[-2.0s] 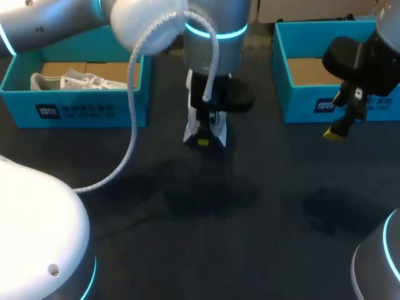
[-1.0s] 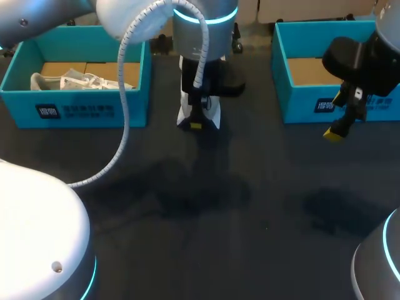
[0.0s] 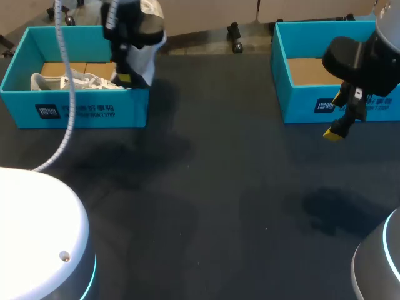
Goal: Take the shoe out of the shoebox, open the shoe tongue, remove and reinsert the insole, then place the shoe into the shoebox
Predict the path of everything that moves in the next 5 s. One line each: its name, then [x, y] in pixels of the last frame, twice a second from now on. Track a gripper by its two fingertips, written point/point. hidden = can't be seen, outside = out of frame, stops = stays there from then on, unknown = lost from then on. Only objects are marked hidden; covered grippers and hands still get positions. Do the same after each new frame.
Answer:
white sneaker with beige toe: [139, 39] [102, 26] [82, 15] [64, 9] [51, 9] [53, 9] [63, 12] [74, 10] [77, 17] [74, 26] [74, 26]
robot's left gripper: [125, 75]/[123, 79] [85, 60]/[84, 64] [69, 47]/[67, 51] [51, 37]/[50, 41] [38, 35]/[36, 38] [40, 34]/[39, 38] [32, 31]/[28, 34] [27, 19]/[20, 21] [25, 19]/[19, 18] [23, 24]/[17, 23] [24, 28]/[18, 27]

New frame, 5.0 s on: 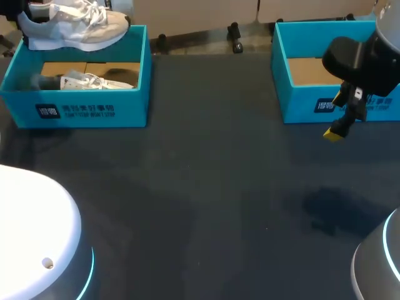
white sneaker with beige toe: [74, 26] [80, 37] [85, 44] [88, 51] [91, 59] [93, 61] [93, 63] stops
robot's left gripper: [24, 28]/[18, 27] [32, 39]/[26, 39] [39, 46]/[33, 46] [45, 52]/[40, 52] [50, 58]/[44, 58] [53, 63]/[48, 63] [53, 67]/[48, 66] [51, 69]/[44, 68] [60, 62]/[34, 60] [54, 50]/[26, 51] [43, 50]/[14, 52]

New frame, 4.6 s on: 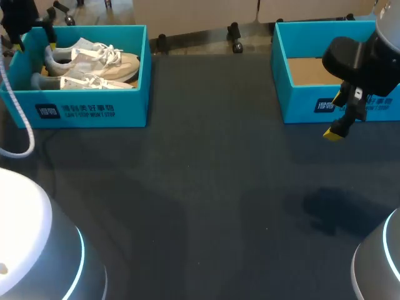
white sneaker with black N logo: [84, 93] [84, 93] [84, 93] [84, 93] [84, 93] [84, 93] [84, 93] [84, 93] [84, 93] [81, 88] [76, 72]
robot's left gripper: [51, 49]/[24, 50] [41, 50]/[12, 52] [30, 53]/[0, 54] [30, 58]/[0, 59] [37, 77]/[8, 76] [43, 83]/[18, 82] [44, 86]/[27, 86] [48, 91]/[29, 91] [43, 96]/[32, 95] [37, 92]/[33, 91] [30, 76]/[25, 75]

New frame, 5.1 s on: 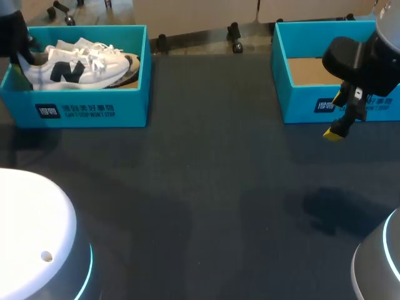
white sneaker with black N logo: [74, 69] [70, 49] [61, 31] [61, 31] [75, 43] [91, 58] [120, 80] [146, 106] [169, 131] [180, 145] [192, 159]
robot's left gripper: [28, 72]/[24, 71] [21, 53]/[16, 53] [11, 38]/[6, 38] [10, 38]/[5, 38] [19, 50]/[14, 50] [36, 67]/[30, 67] [60, 87]/[54, 86] [85, 113]/[79, 112] [103, 136]/[97, 136] [116, 155]/[110, 155] [130, 165]/[124, 165]

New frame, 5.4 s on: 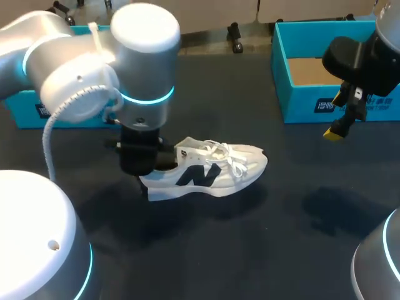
white sneaker with black N logo: [202, 170] [210, 180] [213, 191] stops
robot's left gripper: [141, 173]/[136, 173] [152, 184]/[147, 184] [156, 192]/[151, 192] [168, 192]/[147, 190] [174, 179]/[142, 182] [162, 164]/[127, 176] [133, 153]/[102, 173] [105, 155]/[77, 179] [96, 159]/[68, 182] [97, 159]/[69, 182] [98, 150]/[81, 180]

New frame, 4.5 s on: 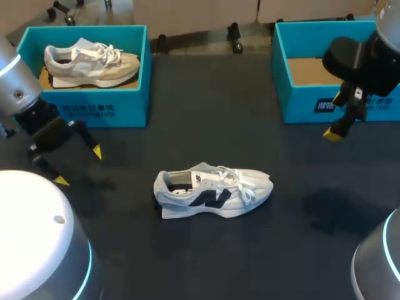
robot's left gripper: [97, 159]/[69, 182] [98, 150]/[81, 180] [100, 154]/[92, 180] [110, 177]/[103, 202] [111, 184]/[106, 209] [121, 183]/[116, 210] [137, 176]/[134, 204] [152, 181]/[150, 208] [163, 184]/[162, 212] [170, 183]/[170, 211] [175, 182]/[175, 209]

